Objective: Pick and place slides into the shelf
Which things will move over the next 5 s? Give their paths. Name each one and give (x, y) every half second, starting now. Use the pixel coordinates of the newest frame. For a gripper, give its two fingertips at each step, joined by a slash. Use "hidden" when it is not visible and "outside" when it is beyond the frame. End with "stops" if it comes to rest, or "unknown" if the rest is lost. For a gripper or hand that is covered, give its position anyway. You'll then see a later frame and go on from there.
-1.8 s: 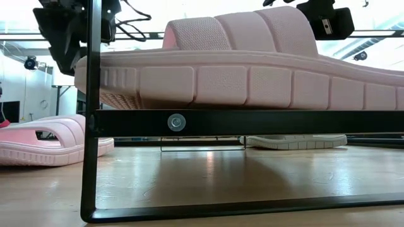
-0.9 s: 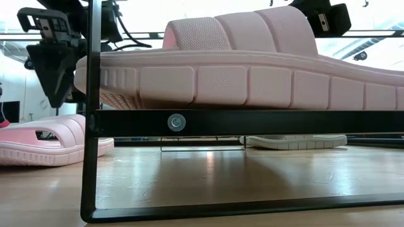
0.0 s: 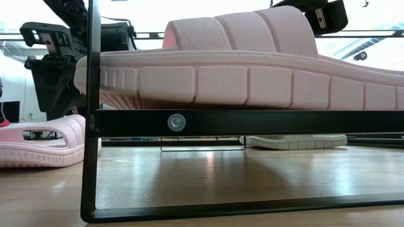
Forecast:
pink slide sandal: (39, 144) (38, 144) (30, 143) (26, 143) (27, 136) (33, 127) (41, 99) (52, 45) (50, 24) (44, 11) (49, 9)
robot's left gripper: (49, 118)/(44, 108) (51, 121)/(45, 111) (44, 118)/(37, 107) (41, 122)/(36, 110) (43, 109)/(43, 108) (43, 108)/(43, 107) (59, 77)/(59, 77) (49, 23)/(49, 23) (51, 4)/(51, 4) outside outside
robot's right gripper: outside/(261, 16) outside/(261, 14) outside/(259, 11) outside/(258, 10) outside/(258, 10) outside/(258, 9) (248, 1)/(254, 16) (239, 4)/(246, 20) (232, 7)/(239, 21) (232, 8)/(238, 22) (231, 8)/(238, 25)

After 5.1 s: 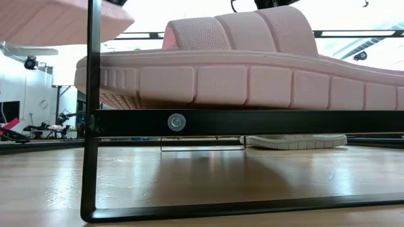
pink slide sandal: (50, 9) (64, 4) (67, 2) (68, 1) (68, 1) (68, 1) (69, 2) (73, 4) (76, 6) (87, 3) (90, 2)
robot's right gripper: (231, 8)/(238, 26) (220, 9)/(228, 29) (202, 5)/(207, 26) outside/(176, 11) outside/(167, 16) outside/(167, 16) outside/(167, 15) outside/(166, 10) outside/(165, 9) outside/(163, 20) outside/(157, 15)

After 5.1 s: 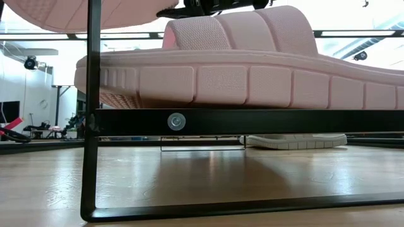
pink slide sandal: (90, 2) (91, 1) (92, 1) (97, 5) (112, 26) (135, 30) (150, 29) (159, 22) (165, 15) (173, 20) (181, 21)
robot's right gripper: outside/(157, 13) (154, 4)/(156, 10) (156, 10)/(158, 16) (158, 18)/(160, 24) (165, 30)/(168, 35) (180, 28)/(182, 32) (197, 21)/(200, 26) (209, 22)/(211, 27) (219, 20)/(221, 26) (229, 19)/(231, 24) (242, 22)/(245, 27)

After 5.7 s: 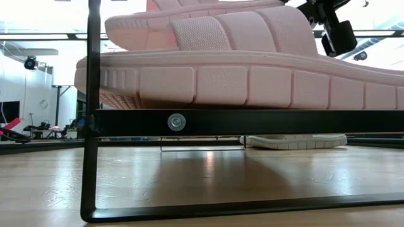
pink slide sandal: (193, 24) (185, 49) (198, 61) (208, 69) (216, 76) (221, 79) (227, 83) (227, 83) hidden hidden hidden
pink slide sandal: (249, 66) (249, 66) (249, 66) (255, 66) (262, 66) (267, 66) (267, 66) (267, 64) (297, 49) stops
black metal shoe rack: (240, 120) (240, 120) (240, 120) (241, 120) (243, 120) (246, 120) (246, 120) (246, 119) (259, 116) stops
robot's right gripper: (254, 25)/(257, 30) (254, 54)/(257, 60) (262, 54)/(264, 60) (265, 59)/(268, 65) (280, 69)/(283, 75) (282, 74)/(286, 80) (279, 83)/(283, 89) (281, 90)/(286, 96) (293, 101)/(298, 106) (298, 104)/(309, 114) (302, 105)/(323, 123)

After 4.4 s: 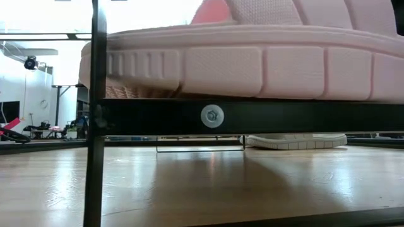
robot's left gripper: outside outside outside outside outside (201, 1)/outside (211, 25)/(214, 14) (211, 37)/(213, 26) (216, 39)/(218, 28) (218, 31)/(219, 19) (220, 25)/(220, 13)
robot's right gripper: (296, 103)/(307, 113) (303, 106)/(322, 121) (308, 106)/(335, 127) (322, 84)/(345, 100) (317, 62)/(336, 78) (313, 53)/(330, 69) (308, 45)/(324, 63) (303, 38)/(317, 56) (312, 57)/(327, 70) (317, 66)/(330, 79) (320, 77)/(331, 90)

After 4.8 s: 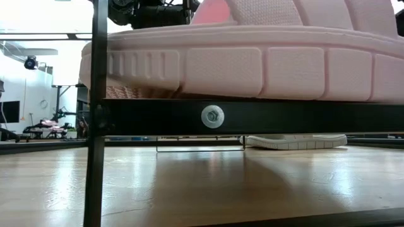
robot's left gripper: (219, 26)/(220, 13) (220, 23)/(221, 11) (221, 21)/(221, 8) (221, 20)/(222, 7) (221, 20)/(222, 7) (221, 18)/(221, 5) stops
robot's right gripper: (318, 72)/(330, 86) (323, 83)/(333, 97) (319, 83)/(328, 97) (306, 96)/(314, 109) (300, 102)/(309, 115) (295, 117)/(305, 128) (292, 122)/(302, 133) (287, 124)/(295, 133) (288, 128)/(292, 133) (287, 124)/(287, 124) (289, 115)/(289, 115)

